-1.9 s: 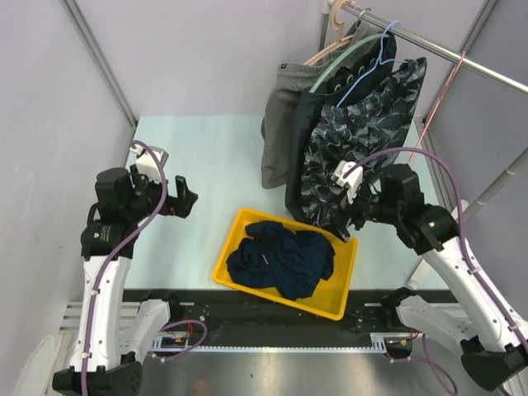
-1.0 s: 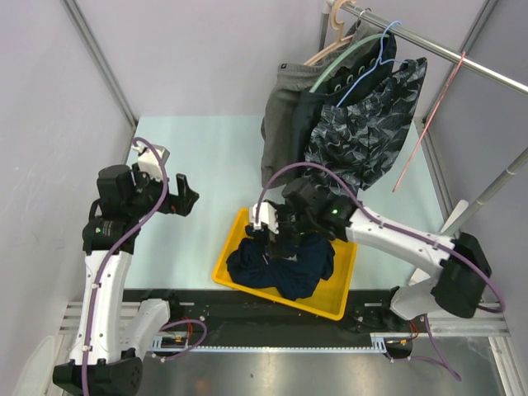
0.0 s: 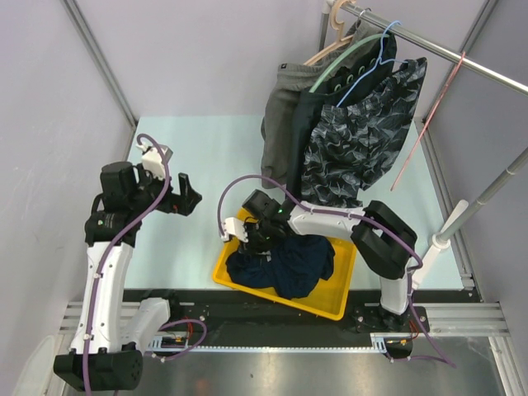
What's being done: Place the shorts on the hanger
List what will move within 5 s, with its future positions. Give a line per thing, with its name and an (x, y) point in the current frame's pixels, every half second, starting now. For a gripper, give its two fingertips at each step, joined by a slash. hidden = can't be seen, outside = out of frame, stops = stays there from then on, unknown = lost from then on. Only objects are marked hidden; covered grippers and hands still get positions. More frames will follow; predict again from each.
navy blue shorts: (281, 259) (279, 234) (279, 208) (278, 220) (278, 219) (279, 214) (280, 212) (282, 212) (273, 236) (267, 245) (264, 243)
robot's left gripper: (174, 188)/(200, 196) (185, 180)/(208, 189) (211, 178)/(224, 202) (269, 217)/(268, 250) (268, 197)/(275, 229) (281, 214)/(283, 243) (281, 211)/(288, 233) (277, 217)/(277, 217) (234, 210)/(234, 210) (232, 213)/(232, 213) (236, 204)/(236, 204)
robot's right gripper: (253, 257)/(251, 246) (264, 197)/(264, 195) (281, 154)/(283, 153) (277, 182)/(278, 181) (278, 188)/(279, 188) (277, 178)/(279, 178) (275, 170)/(277, 170) (284, 166)/(286, 167) (302, 216)/(317, 202) (302, 244)/(310, 211) (293, 263)/(298, 230)

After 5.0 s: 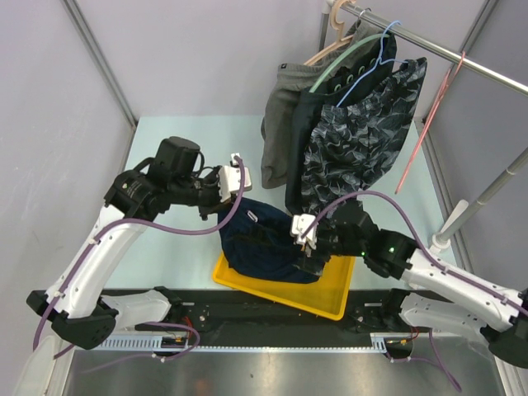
navy blue shorts: (264, 243) (266, 242) (272, 207) (286, 205) (278, 241) (279, 257) stops
robot's left gripper: (236, 204)/(236, 204) (235, 203)/(235, 203) (228, 159)/(228, 160) (227, 149)/(227, 150) (239, 214)/(239, 214) (237, 248)/(238, 251) (240, 215)/(245, 239) (243, 189)/(250, 219) (245, 185)/(253, 216) stops
robot's right gripper: (293, 262)/(298, 230) (294, 215)/(294, 215) (325, 170)/(326, 168) (337, 159)/(337, 158) (317, 214)/(317, 213) (306, 241)/(307, 240) (308, 239)/(313, 210) (352, 187)/(376, 161) (408, 156)/(434, 164) (417, 132)/(430, 137) (429, 125)/(429, 125)

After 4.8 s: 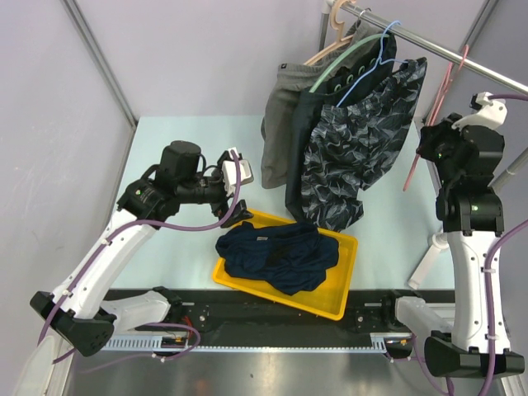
pink wire hanger: (435, 114) (425, 127) (394, 180) (356, 203) (310, 225) (293, 230) (289, 225) (294, 224) (300, 224) (315, 225) (320, 232)
robot's left gripper: (244, 182)/(253, 214) (244, 183)/(253, 214) (235, 188)/(249, 218) (210, 172)/(229, 201) (205, 178)/(222, 210) (226, 217)/(228, 242) (235, 231)/(235, 231) (239, 234)/(239, 234) (232, 221)/(235, 242) (223, 227)/(226, 237) (226, 235)/(230, 243)
robot's right gripper: (427, 129)/(427, 129) (425, 135)/(425, 135) (394, 213)/(394, 213) (368, 240)/(368, 240) (326, 233)/(326, 233) (311, 235)/(311, 235) (306, 240)/(306, 215) (280, 230)/(278, 216) (290, 219)/(290, 219) (308, 217)/(308, 216) (310, 229)/(310, 229)

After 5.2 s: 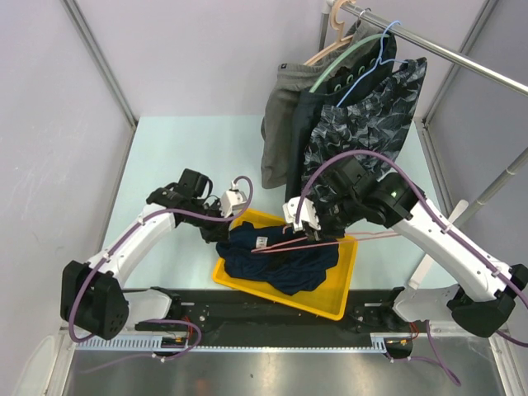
navy blue shorts: (278, 257) (279, 256) (278, 253) (276, 253) (276, 253) (277, 255) (277, 257) (277, 257) (273, 257) (271, 250) (271, 247)
pink wire hanger: (320, 238) (307, 233) (298, 226) (290, 224) (289, 224) (292, 232) (290, 247) (289, 252) (282, 238) (272, 217) (268, 207)
robot's left gripper: (230, 239)/(230, 240) (238, 236)/(238, 236) (247, 222)/(247, 222) (212, 201)/(216, 217) (232, 226)/(230, 243) (238, 232)/(238, 233) (238, 240)/(238, 241) (238, 244)/(237, 246) (231, 238)/(231, 239) (220, 221)/(220, 223) (215, 217)/(215, 218)
robot's right gripper: (308, 237)/(308, 237) (295, 227)/(295, 226) (277, 220)/(277, 220) (273, 217)/(273, 217) (272, 216)/(272, 216) (280, 225)/(281, 196) (300, 212)/(308, 193) (298, 230)/(305, 217) (309, 226)/(309, 226) (337, 209)/(337, 209) (353, 212)/(353, 212)

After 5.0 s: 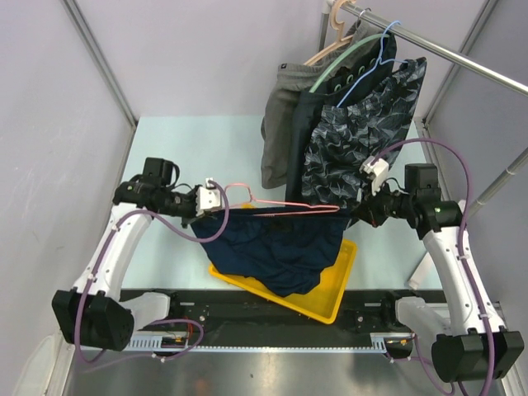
navy blue shorts: (271, 247) (273, 246) (276, 247) (275, 246) (276, 247) (278, 247) (282, 246) (286, 247) (290, 250) (310, 245) (333, 246)
pink wire hanger: (267, 206) (271, 206) (276, 206) (274, 205) (273, 208) (275, 210) (280, 211) (286, 213) (292, 219) (323, 214) (377, 222)
robot's left gripper: (215, 216)/(215, 217) (220, 215)/(220, 216) (227, 215)/(227, 217) (219, 211)/(219, 213) (231, 213)/(231, 215) (232, 213)/(232, 215) (238, 213)/(238, 214) (242, 211)/(241, 213) (248, 210)/(247, 211) (259, 164)/(261, 201) (259, 160)/(262, 198)
robot's right gripper: (353, 212)/(353, 212) (351, 206)/(351, 206) (344, 210)/(344, 210) (352, 203)/(352, 203) (344, 205)/(344, 205) (336, 211)/(351, 191) (320, 217)/(325, 197) (309, 222)/(311, 209) (319, 231)/(319, 231) (346, 234)/(346, 234) (380, 248)/(380, 248)

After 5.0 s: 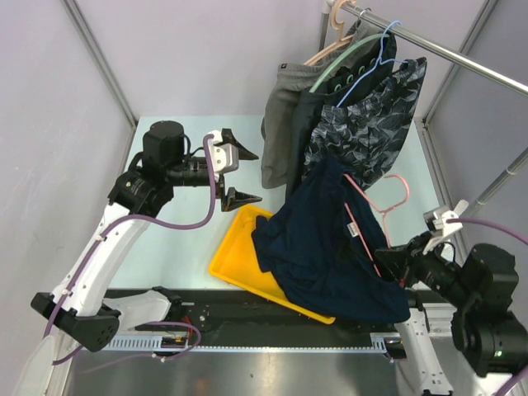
navy blue shorts: (332, 247) (362, 232) (387, 206) (390, 182) (386, 182) (381, 183) (380, 183) (380, 183) (380, 183) (381, 181) (384, 176)
pink wire hanger: (374, 223) (426, 187) (448, 131) (435, 95) (435, 93) (430, 95) (424, 96) stops
robot's left gripper: (259, 160)/(262, 197) (260, 162)/(263, 200) (260, 169)/(262, 205) (259, 170)/(262, 206) (256, 185)/(259, 218) (253, 213)/(253, 242) (251, 249)/(242, 276) (253, 247)/(244, 276) (258, 235)/(250, 267) (257, 232)/(251, 264) (256, 230)/(251, 261)
robot's right gripper: (378, 248)/(378, 248) (424, 211)/(424, 211) (444, 152)/(444, 152) (416, 125)/(416, 125) (417, 120)/(417, 120) (408, 118)/(411, 120) (395, 134)/(428, 142) (371, 239)/(398, 212) (372, 261)/(376, 226) (362, 270)/(352, 243) (356, 209)/(356, 199)

